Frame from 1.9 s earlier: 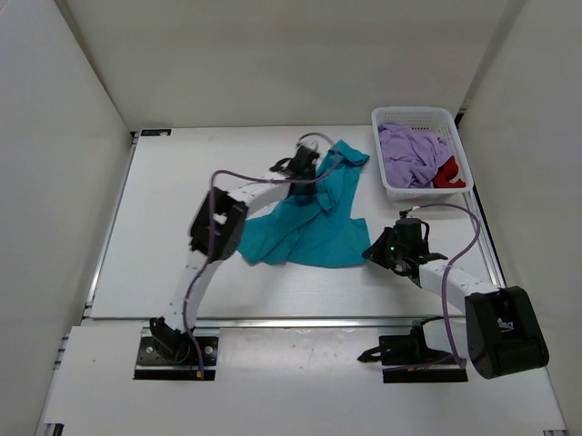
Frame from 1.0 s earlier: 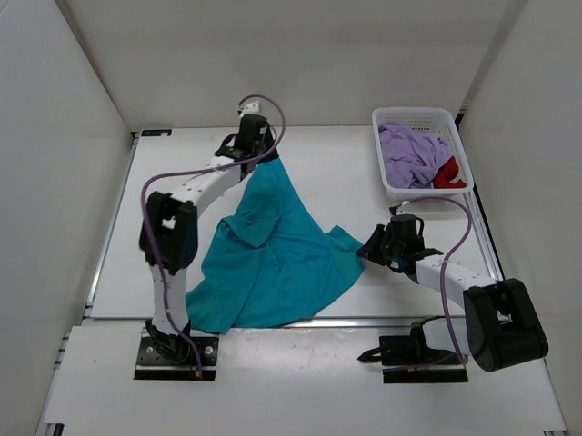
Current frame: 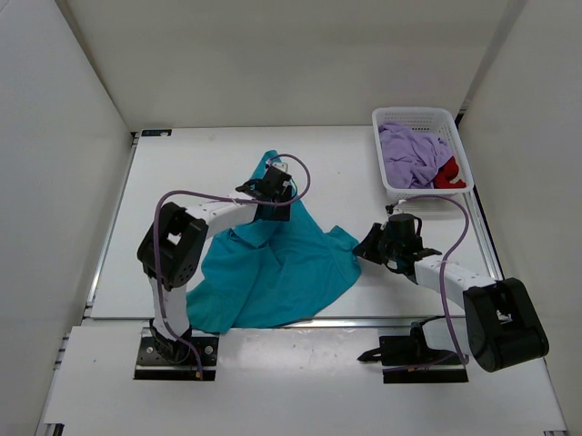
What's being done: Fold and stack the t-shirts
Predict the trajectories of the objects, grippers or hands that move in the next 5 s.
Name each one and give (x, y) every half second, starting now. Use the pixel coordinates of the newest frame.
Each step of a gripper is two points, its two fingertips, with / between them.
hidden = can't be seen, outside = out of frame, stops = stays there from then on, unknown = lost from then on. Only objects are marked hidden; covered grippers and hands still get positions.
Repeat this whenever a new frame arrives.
teal t-shirt: (271, 258) (271, 258) (298, 169) (270, 117) (262, 206) (261, 240) (260, 237) (240, 194) (236, 199) (236, 195) (237, 189)
robot's left gripper: (267, 213)/(285, 215) (276, 215)/(276, 215) (263, 133)/(263, 133) (163, 156)/(173, 141) (168, 215)/(179, 198) (183, 232)/(200, 219) (195, 217)/(196, 217) (169, 135)/(170, 135) (177, 141)/(178, 140) (220, 123)/(221, 122) (162, 102)/(163, 101)
robot's right gripper: (354, 251)/(354, 251) (353, 248)/(353, 248) (344, 148)/(344, 148) (301, 146)/(301, 146) (344, 269)/(344, 269) (340, 259)/(340, 259) (334, 260)/(334, 260) (335, 230)/(335, 230) (352, 238)/(352, 238) (343, 234)/(343, 234) (341, 229)/(341, 229)

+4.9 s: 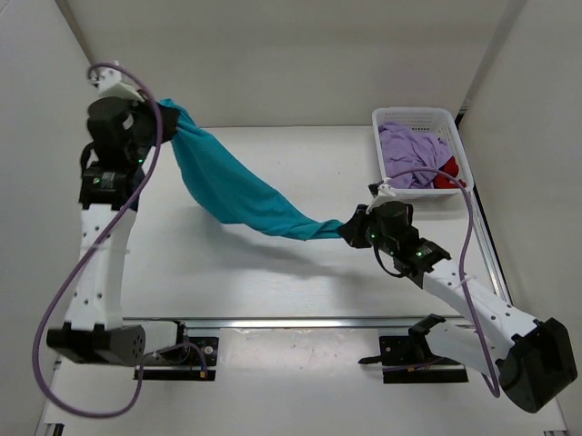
teal t-shirt: (236, 185) (237, 213) (254, 195) stops
robot's left gripper: (173, 110)/(174, 110) (183, 119)/(184, 119) (229, 140)/(248, 132) (186, 215)/(205, 202) (184, 246)/(198, 233) (191, 246)/(196, 237) (191, 239)/(191, 238) (195, 222)/(195, 222) (193, 223)/(193, 223) (198, 218)/(198, 218) (200, 220)/(200, 220)
robot's right gripper: (340, 229)/(340, 229) (342, 230)/(342, 230) (344, 207)/(344, 207) (331, 272)/(339, 268) (353, 254)/(361, 254) (347, 259)/(355, 259) (350, 255)/(359, 258) (327, 241)/(327, 241) (309, 247)/(322, 245) (337, 274)/(344, 275) (327, 251)/(327, 251)

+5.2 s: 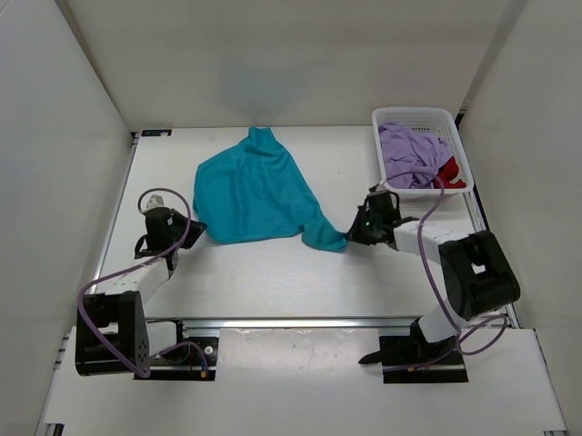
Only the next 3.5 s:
teal t-shirt: (257, 193) (264, 194) (264, 194) (264, 194) (267, 186) (281, 171) (288, 183) (275, 200)
robot's left gripper: (205, 225)/(205, 225) (221, 238)/(221, 238) (221, 234)/(221, 234) (218, 234)/(218, 234) (220, 219)/(220, 219) (159, 126)/(159, 126) (153, 106)/(153, 106) (169, 104)/(169, 104)
robot's right gripper: (347, 236)/(347, 236) (358, 237)/(366, 240) (359, 241)/(365, 244) (358, 238)/(361, 239) (367, 228)/(367, 228) (420, 88)/(420, 88) (398, 69)/(398, 69) (387, 66)/(387, 66)

